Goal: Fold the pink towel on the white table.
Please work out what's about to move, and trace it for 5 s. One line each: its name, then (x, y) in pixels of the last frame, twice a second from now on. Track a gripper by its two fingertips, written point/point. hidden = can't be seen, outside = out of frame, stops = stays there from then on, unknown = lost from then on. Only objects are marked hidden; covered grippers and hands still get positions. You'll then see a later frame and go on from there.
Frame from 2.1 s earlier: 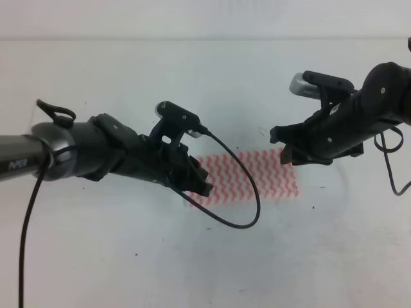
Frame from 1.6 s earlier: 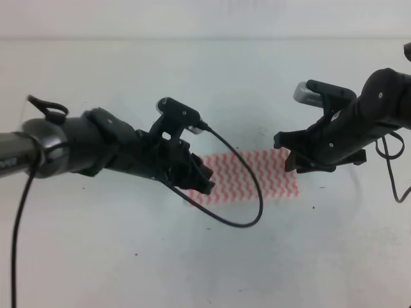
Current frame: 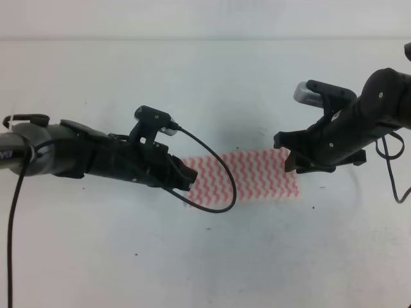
robot's right gripper: (291, 167)/(292, 167) (291, 166)/(292, 166) (291, 166)/(292, 166) (291, 165)/(293, 166) (299, 169)/(302, 170) (294, 176)/(298, 177) (286, 179)/(289, 180) (286, 188)/(288, 188) (288, 189)/(288, 190) (283, 164)/(283, 164) (261, 153)/(261, 153)

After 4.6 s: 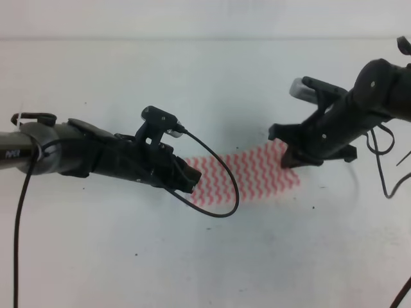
pink zigzag towel: (241, 175) (232, 176) (225, 176) (221, 177) (219, 178) (217, 177) stops
robot's left gripper: (196, 180)/(196, 180) (196, 181)/(196, 181) (197, 180)/(197, 180) (197, 180)/(197, 180) (197, 180)/(197, 180) (197, 180)/(197, 180) (197, 179)/(197, 179) (193, 166)/(193, 166) (189, 170)/(189, 170) (190, 184)/(190, 184) (192, 185)/(192, 185)
robot's right gripper: (280, 162)/(280, 162) (259, 153)/(259, 153) (242, 156)/(242, 156) (229, 157)/(229, 157) (222, 159)/(222, 159) (215, 158)/(215, 158) (213, 166)/(213, 166) (213, 167)/(213, 167) (212, 167)/(212, 167) (212, 169)/(212, 169) (206, 171)/(206, 171)

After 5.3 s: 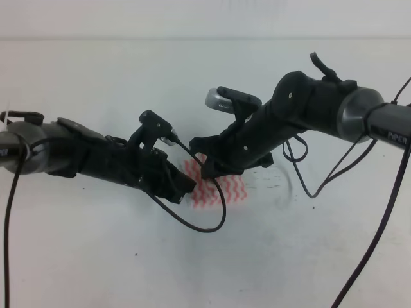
robot's left gripper: (192, 185)/(192, 185) (192, 185)/(192, 185) (188, 171)/(188, 171) (178, 142)/(178, 142) (176, 137)/(176, 137) (176, 137)/(176, 137) (194, 160)/(194, 160) (190, 171)/(190, 171) (194, 173)/(194, 173) (196, 175)/(196, 175) (201, 156)/(201, 156)
robot's right gripper: (203, 171)/(203, 171) (201, 170)/(202, 170) (202, 172)/(204, 172) (206, 182)/(207, 182) (201, 196)/(201, 196) (206, 189)/(206, 189) (228, 165)/(228, 165) (229, 165)/(229, 165) (229, 163)/(229, 163) (230, 164)/(230, 164) (235, 184)/(235, 184)

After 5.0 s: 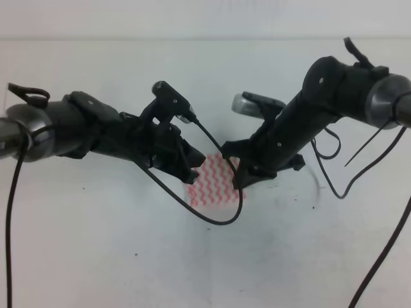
robot's left gripper: (201, 156)/(201, 156) (204, 161)/(204, 161) (201, 187)/(201, 187) (191, 171)/(191, 171) (186, 153)/(186, 153) (189, 157)/(189, 157) (201, 168)/(201, 168) (214, 176)/(214, 176) (216, 167)/(216, 167) (212, 167)/(212, 167) (184, 117)/(184, 117)
robot's right gripper: (235, 184)/(235, 184) (234, 190)/(234, 190) (231, 172)/(231, 172) (231, 164)/(231, 164) (233, 144)/(233, 144) (231, 149)/(231, 149) (239, 109)/(239, 109) (243, 101)/(243, 101) (244, 106)/(244, 106) (244, 107)/(244, 107) (269, 71)/(269, 71)

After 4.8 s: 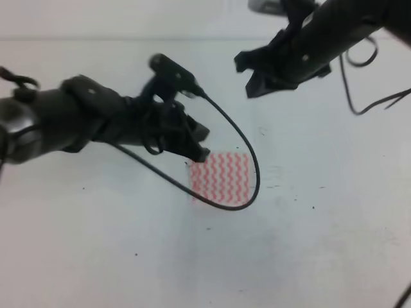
robot's left gripper: (203, 137)/(203, 137) (142, 113)/(142, 113) (56, 176)/(56, 176) outside outside outside outside outside outside outside outside
robot's right gripper: (253, 90)/(253, 90) (317, 73)/(317, 73) outside outside outside outside outside outside outside stops

